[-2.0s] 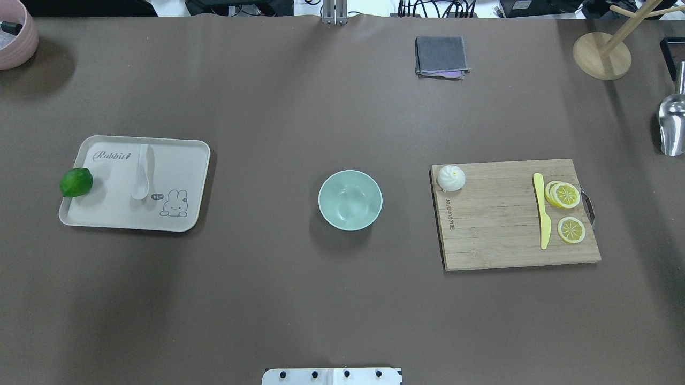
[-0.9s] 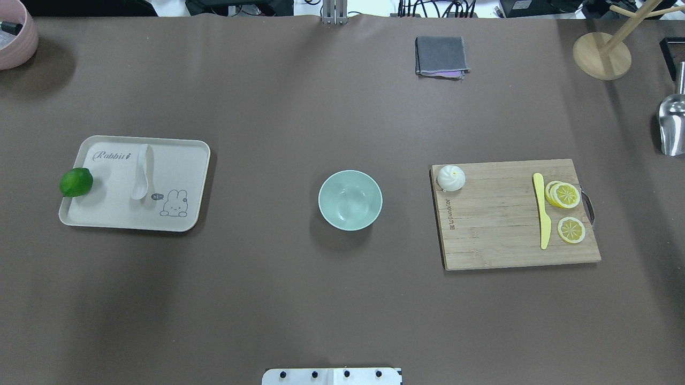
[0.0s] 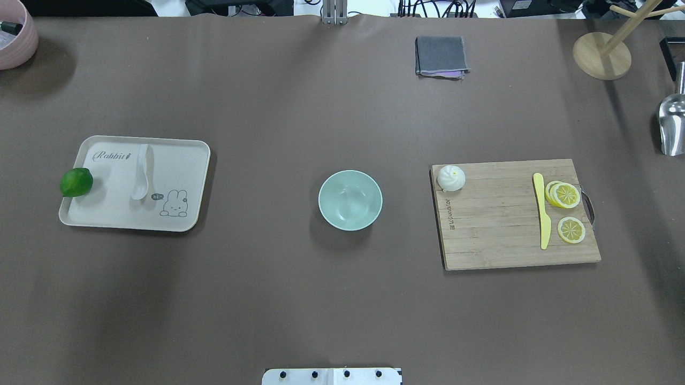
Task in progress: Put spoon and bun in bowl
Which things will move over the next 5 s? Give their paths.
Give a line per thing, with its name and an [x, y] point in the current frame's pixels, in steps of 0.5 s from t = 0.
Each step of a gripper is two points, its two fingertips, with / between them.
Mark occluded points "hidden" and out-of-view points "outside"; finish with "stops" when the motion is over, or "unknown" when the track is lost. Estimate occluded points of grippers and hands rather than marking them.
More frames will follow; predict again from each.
white ceramic spoon: [141, 173] [141, 173] [141, 173] [141, 173] [141, 173] [141, 173] [141, 173] [141, 173] [144, 170] [157, 164] [232, 152]
robot's left gripper: outside outside outside outside/[33, 128] [77, 138]/[115, 139] [113, 150]/[149, 153] [123, 162]/[153, 164] [128, 166]/[152, 169] [139, 168]/[144, 168] [155, 159]/[157, 159] [229, 147]/[232, 146]
robot's right gripper: outside [666, 161]/outside [634, 158]/[665, 148] [574, 159]/[606, 152] [514, 167]/[547, 159] [483, 171]/[517, 162] [470, 168]/[502, 159] [465, 166]/[498, 157] [464, 166]/[497, 158] [459, 163]/[492, 154] [452, 168]/[483, 159]

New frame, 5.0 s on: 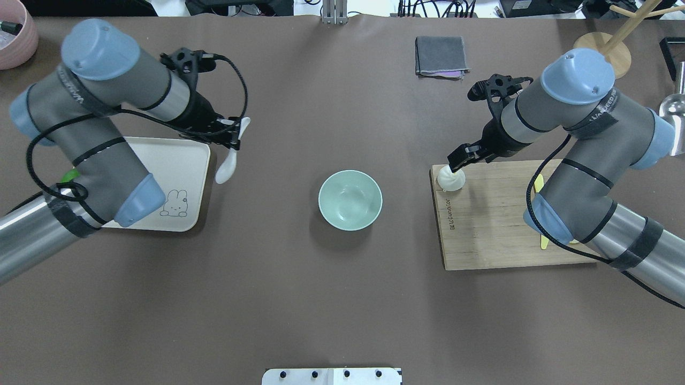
white ceramic spoon: [232, 152] [301, 166] [336, 173] [350, 183] [356, 196] [355, 191] stops
white steamed bun: [452, 178] [452, 178] [451, 178] [448, 175] [443, 169] [418, 164] [395, 175] [373, 198] [354, 215] stops
robot's left gripper: [229, 147]/[232, 146] [301, 157]/[304, 157] [335, 164]/[338, 164] [352, 175]/[354, 174] [356, 180]/[360, 180] [334, 177]/[370, 173] [239, 171]/[277, 172] [195, 172]/[231, 175] [188, 171]/[223, 174] [108, 147]/[142, 154] [7, 138]/[41, 148]
robot's right gripper: [452, 168]/[483, 159] [445, 177]/[471, 169] [443, 176]/[460, 171] [450, 174]/[452, 174] [445, 166]/[447, 165] [432, 156]/[434, 156] [386, 164]/[388, 163] [355, 179]/[366, 178] [377, 180]/[414, 177] [488, 159]/[525, 151] [589, 126]/[624, 118]

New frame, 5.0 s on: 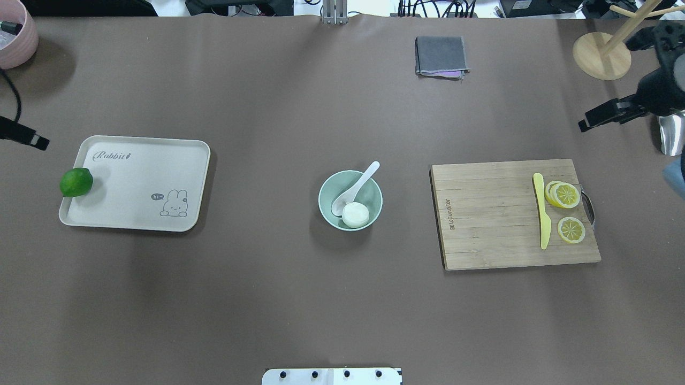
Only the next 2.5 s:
robot's left gripper: [7, 138]/[41, 148] outside outside outside outside outside
robot's right gripper: [589, 126]/[624, 118] [648, 125]/[684, 115] outside outside stops

